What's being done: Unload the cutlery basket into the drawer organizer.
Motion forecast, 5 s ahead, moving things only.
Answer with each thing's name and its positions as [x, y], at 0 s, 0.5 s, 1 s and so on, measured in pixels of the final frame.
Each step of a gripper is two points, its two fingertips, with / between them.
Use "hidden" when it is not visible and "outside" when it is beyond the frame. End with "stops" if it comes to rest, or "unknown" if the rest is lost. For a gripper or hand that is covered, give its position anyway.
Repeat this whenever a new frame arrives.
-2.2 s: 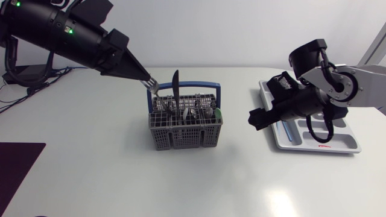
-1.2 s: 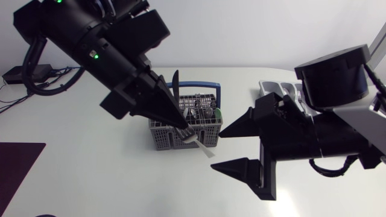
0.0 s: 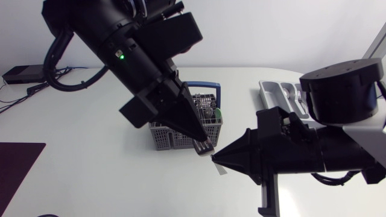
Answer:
silver fork: [209, 153] [230, 145] [281, 113] [305, 93] [307, 96] [309, 98] [310, 101] [310, 101] [310, 101] hidden hidden
robot's left gripper: [203, 146]/[203, 148] [197, 75]/[204, 82] [176, 84]/[186, 92] [163, 78]/[175, 87] [151, 79]/[163, 89] [142, 80]/[160, 95] [143, 84]/[161, 99] [151, 89]/[169, 105] [152, 83]/[161, 102] [160, 101]/[164, 119] [172, 101]/[177, 119]
robot's right gripper: [212, 163]/[212, 160] [234, 156]/[234, 156] [285, 117]/[285, 117] [307, 97]/[307, 97] [308, 94]/[308, 94] [313, 96]/[313, 96] [306, 104]/[320, 102] [298, 88]/[323, 84] [261, 104]/[284, 95] [250, 116]/[272, 104] [248, 121]/[269, 109]

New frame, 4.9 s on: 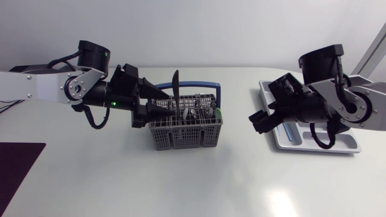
silver table knife: [177, 101] [179, 100] [182, 99] [182, 99] [182, 99] [182, 99] [180, 99] [179, 99] [179, 95] [182, 83] [181, 85]
robot's left gripper: [169, 101]/[174, 120] [175, 99]/[182, 116] [175, 110]/[182, 128] [159, 115]/[167, 135] [156, 113]/[164, 133] [157, 116]/[165, 135] [156, 116]/[163, 135] [156, 116]/[164, 134] [162, 118]/[170, 135] [166, 120]/[175, 138] [167, 119]/[177, 135]
robot's right gripper: [248, 120]/[269, 108] [248, 122]/[268, 110] [235, 124]/[256, 108] [194, 108]/[213, 92] [178, 104]/[196, 92] [177, 101]/[187, 93] [175, 96]/[179, 94] [173, 98]/[173, 97] [175, 86]/[175, 86] [177, 75]/[177, 74] [176, 75]/[177, 74]

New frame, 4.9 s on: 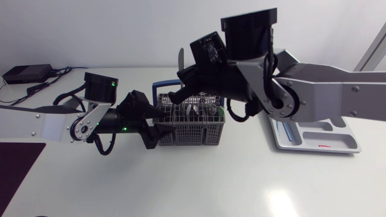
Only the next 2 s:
silver table knife: [182, 83] [180, 92] [182, 79] [184, 70] [186, 89]
robot's left gripper: [166, 119]/[176, 136] [168, 118]/[178, 134] [170, 117]/[181, 133] [168, 119]/[173, 140] [178, 116]/[179, 139]
robot's right gripper: [177, 74]/[177, 74] [173, 80]/[173, 79] [176, 64]/[177, 64] [178, 59]/[179, 58] [179, 79]/[179, 79]

